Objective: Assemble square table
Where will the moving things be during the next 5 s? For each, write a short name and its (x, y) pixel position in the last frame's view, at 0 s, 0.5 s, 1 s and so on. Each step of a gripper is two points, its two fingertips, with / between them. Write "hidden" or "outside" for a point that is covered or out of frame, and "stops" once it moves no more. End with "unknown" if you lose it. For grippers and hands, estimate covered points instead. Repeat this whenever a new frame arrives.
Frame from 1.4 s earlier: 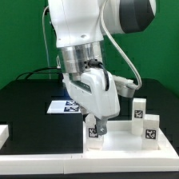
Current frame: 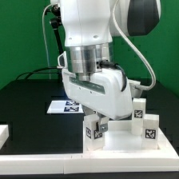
gripper: (93, 126)/(101, 130) (100, 126)/(95, 132) (104, 125)/(99, 135) (95, 125)/(107, 134) (86, 125)/(108, 131) (91, 126)/(99, 131) (96, 126)/(95, 132) (100, 127)/(93, 132) (98, 123)/(99, 133) (89, 125)/(107, 132) (86, 126)/(108, 131)

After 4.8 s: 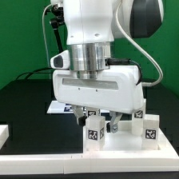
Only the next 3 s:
gripper: (85, 126)/(110, 131) (91, 127)/(101, 131) (94, 127)/(99, 131) (97, 127)/(93, 132) (98, 126)/(90, 132) (101, 123)/(87, 135) (111, 94)/(98, 102)

